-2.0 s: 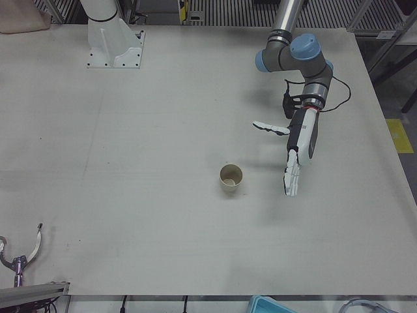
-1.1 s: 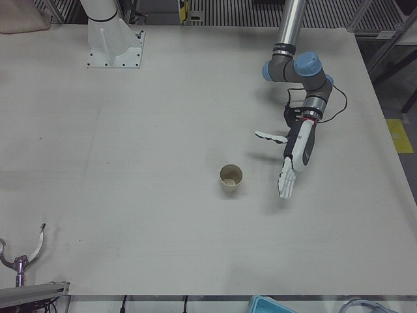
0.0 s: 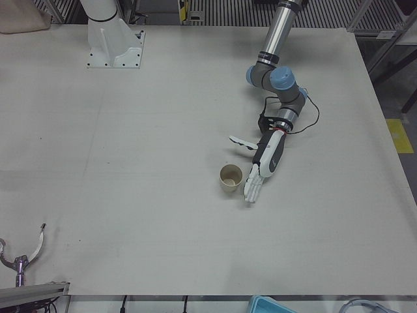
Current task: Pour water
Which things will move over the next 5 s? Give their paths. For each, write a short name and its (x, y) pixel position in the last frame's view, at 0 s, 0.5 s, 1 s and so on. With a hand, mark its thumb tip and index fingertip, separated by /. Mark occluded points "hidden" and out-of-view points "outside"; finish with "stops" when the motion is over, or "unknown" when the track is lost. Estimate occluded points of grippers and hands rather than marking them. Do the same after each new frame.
beige cup: (231, 177) (231, 177) (231, 177) (228, 177) (224, 177) (222, 175) (220, 174) (216, 171) (201, 163) (192, 158) (190, 158)
right robot hand: (229, 137)/(246, 200) (226, 141)/(244, 204) (223, 146)/(242, 209) (217, 150)/(236, 211) (211, 155)/(229, 212) (211, 157)/(222, 201) (211, 159)/(214, 191) (208, 159)/(206, 180) (193, 149)/(189, 172) (184, 144)/(180, 167) (183, 143)/(177, 166)

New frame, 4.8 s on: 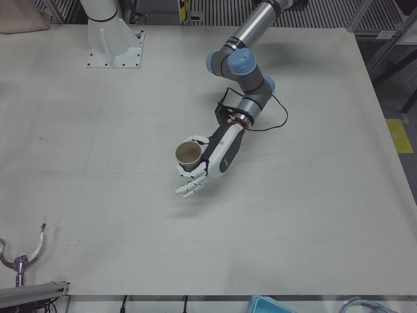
beige cup: (190, 157) (191, 159) (190, 160) (187, 161) (184, 162) (181, 163) (180, 162) (179, 161) (180, 161) (182, 160) (182, 157)
right robot hand: (182, 142)/(177, 166) (184, 144)/(178, 167) (183, 146)/(176, 168) (181, 146)/(172, 169) (178, 147)/(168, 170) (176, 147)/(165, 169) (176, 145)/(164, 166) (175, 144)/(163, 163) (176, 143)/(162, 163) (176, 143)/(163, 164) (174, 140)/(162, 164)

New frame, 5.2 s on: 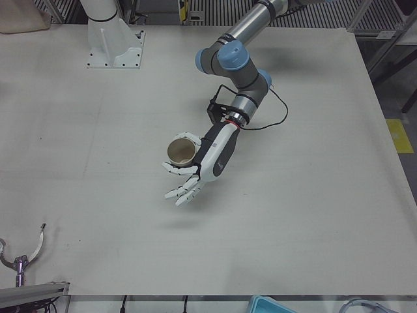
beige cup: (182, 155) (184, 158) (185, 160) (188, 159) (191, 159) (193, 159) (194, 159) (195, 161) (196, 162) (196, 164) (191, 163)
right robot hand: (173, 139)/(162, 164) (174, 142)/(164, 167) (175, 144)/(166, 170) (178, 144)/(169, 170) (180, 144)/(173, 169) (181, 144)/(175, 169) (183, 144)/(176, 170) (184, 146)/(177, 171) (185, 147)/(179, 172) (185, 148)/(179, 173) (181, 147)/(174, 172)

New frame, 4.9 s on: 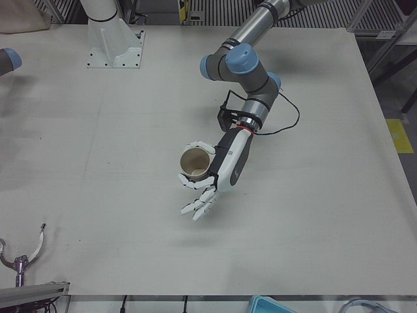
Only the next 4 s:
beige cup: (195, 164) (155, 152) (114, 140) (73, 129) (67, 124) (64, 121) (60, 117) (61, 125) (62, 135)
right robot hand: (185, 149)/(179, 173) (148, 137)/(138, 162) (110, 126)/(98, 150) (73, 114)/(58, 139) (67, 110)/(51, 135) (63, 107)/(47, 131) (60, 104)/(42, 128) (60, 110)/(41, 136) (61, 118)/(41, 147)

